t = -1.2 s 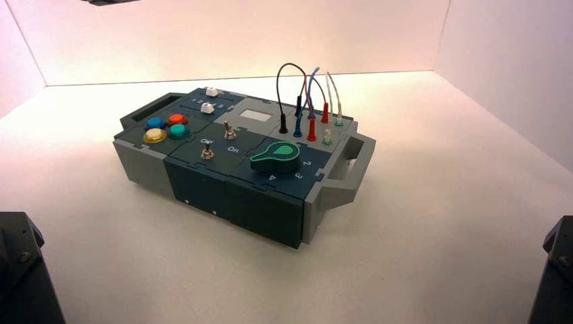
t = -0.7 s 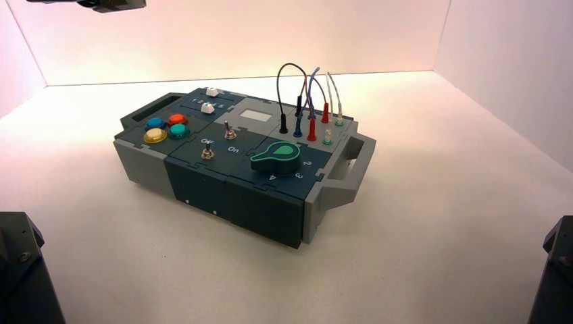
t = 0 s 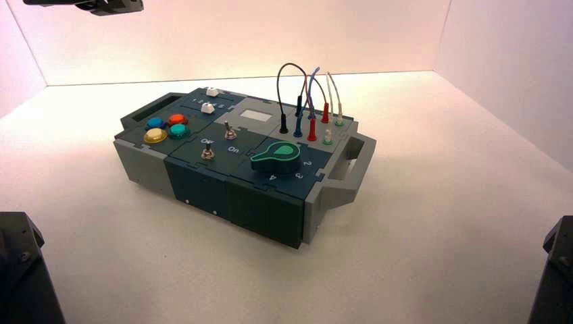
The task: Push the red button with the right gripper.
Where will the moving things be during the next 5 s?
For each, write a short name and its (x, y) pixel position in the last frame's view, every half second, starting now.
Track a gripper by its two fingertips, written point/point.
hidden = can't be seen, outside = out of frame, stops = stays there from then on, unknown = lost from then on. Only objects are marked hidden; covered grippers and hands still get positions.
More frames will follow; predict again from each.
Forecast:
robot's left gripper: (133, 4)/(134, 4) (108, 18)/(108, 18) (106, 13)/(106, 13) (105, 12)/(106, 12) (100, 13)/(100, 13) (99, 11)/(99, 11) (99, 12)/(99, 12) (99, 12)/(99, 12) (100, 14)/(100, 14) (93, 15)/(93, 15) (93, 14)/(93, 14)
robot's right gripper: outside (254, 13)/(254, 13) (233, 30)/(233, 30) (202, 49)/(202, 49) (185, 59)/(185, 59) (169, 82)/(169, 82) (170, 94)/(170, 94) (164, 96)/(164, 96) (171, 103)/(171, 102) (172, 109)/(173, 109) (172, 115)/(173, 115)

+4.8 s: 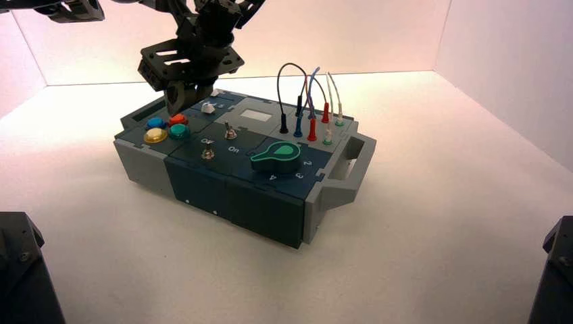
robot's right gripper: (172, 113)/(172, 112) (173, 116)/(174, 116) (182, 112)/(183, 112) (183, 113)/(183, 113) (180, 114)/(180, 114) (180, 113)/(180, 113) (179, 110)/(179, 110) (188, 84)/(188, 84) (222, 43)/(222, 43) (277, 23)/(277, 23) (342, 11)/(342, 11)

